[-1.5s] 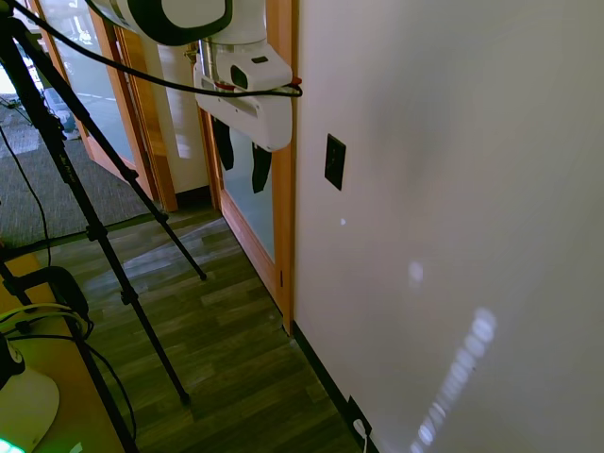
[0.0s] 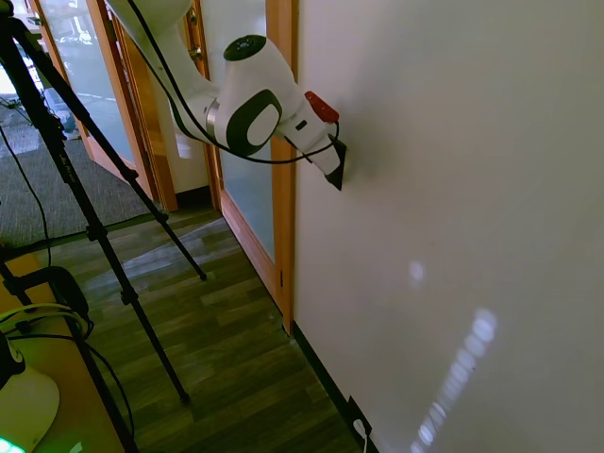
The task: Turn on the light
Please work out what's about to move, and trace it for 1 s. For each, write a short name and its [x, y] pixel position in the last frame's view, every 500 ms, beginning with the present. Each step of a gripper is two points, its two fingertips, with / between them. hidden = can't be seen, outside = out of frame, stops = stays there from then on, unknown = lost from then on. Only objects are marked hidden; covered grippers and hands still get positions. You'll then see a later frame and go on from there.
robot gripper: [329, 173]/[333, 179] [331, 169]/[335, 173] [333, 164]/[336, 167]

